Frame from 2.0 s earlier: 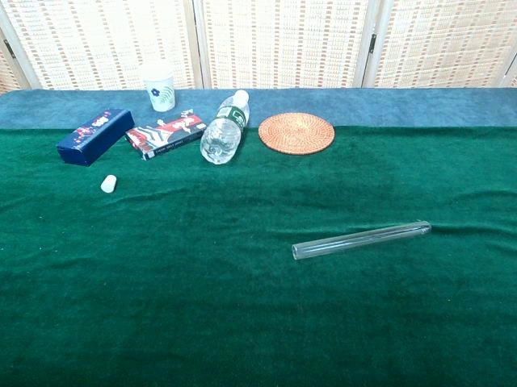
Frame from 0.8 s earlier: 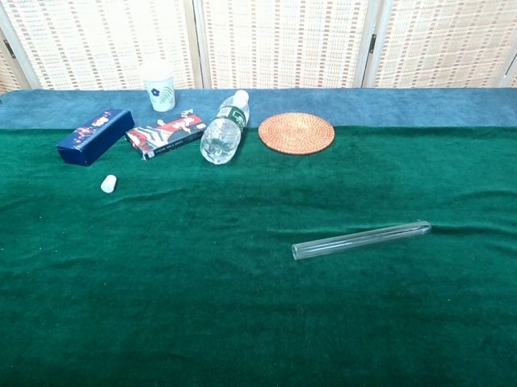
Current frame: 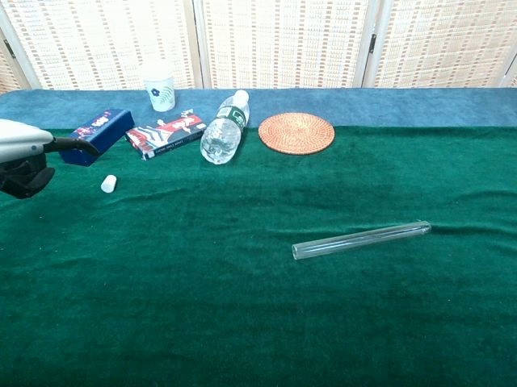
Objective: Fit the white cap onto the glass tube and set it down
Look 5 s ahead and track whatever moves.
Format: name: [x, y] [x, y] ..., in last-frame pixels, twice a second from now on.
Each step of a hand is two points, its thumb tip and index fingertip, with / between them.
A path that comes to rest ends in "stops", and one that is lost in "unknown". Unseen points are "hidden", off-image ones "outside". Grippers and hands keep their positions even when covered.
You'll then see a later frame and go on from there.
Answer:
white cap: [109, 184] [109, 184] [109, 184] [104, 188] [93, 197] [82, 207] [82, 207] [82, 208] [77, 212] [70, 215] [69, 215]
left robot hand: [53, 170]/[99, 154] [84, 171]/[122, 160] [88, 177]/[121, 172] [83, 179]/[111, 179] [66, 186]/[96, 189] [48, 198]/[78, 204] [58, 182]/[91, 183] [59, 193]/[87, 197] [52, 196]/[79, 202] [38, 198]/[65, 205] [39, 207]/[69, 188]

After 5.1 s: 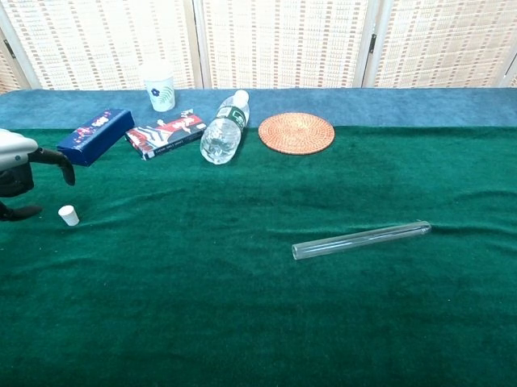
white cap: [69, 215] [69, 215] [69, 215] [69, 215] [69, 215] [70, 207] [60, 190] [55, 193] [55, 200] stops
left robot hand: [40, 209]/[71, 183] [52, 222]/[76, 196] [60, 222]/[78, 202] [63, 219]/[76, 206] [64, 219]/[74, 207] [65, 210]/[74, 199] [54, 194]/[62, 180] [48, 196]/[58, 183] [48, 203]/[58, 190] stops
right robot hand: outside outside outside outside outside outside [497, 214]/[447, 143] [416, 238]/[389, 200] [369, 252]/[350, 224] [358, 251]/[347, 231] [351, 247]/[346, 231]

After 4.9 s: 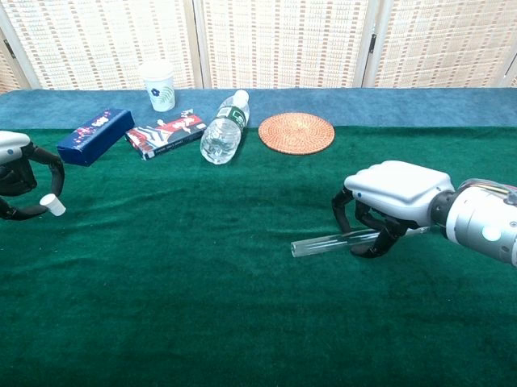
white cap: [53, 205] [59, 189] [88, 153] [115, 99] [141, 90] [162, 97] [170, 100] [174, 102] [174, 106] [187, 131] [211, 206]
glass test tube: [359, 238] [347, 225] [319, 195] [279, 162] [253, 146] [241, 144] [233, 142] [228, 143] [222, 147] [246, 157] [267, 204]
left robot hand: [46, 208]/[56, 195] [52, 192]/[61, 178] [80, 156]/[88, 141] [106, 105]/[112, 86] [131, 98]/[138, 77] [153, 105]/[158, 84] [162, 107]/[167, 87] [165, 109]/[171, 89] [168, 115]/[174, 95] [130, 143]/[153, 38] [60, 158]/[83, 60]
right robot hand: [352, 250]/[347, 234] [348, 234]/[341, 220] [321, 205]/[316, 190] [278, 172]/[279, 158] [251, 156]/[253, 143] [238, 155]/[240, 142] [231, 153]/[234, 139] [226, 153]/[228, 140] [220, 156]/[222, 143] [242, 166]/[242, 152] [267, 212]/[266, 199]

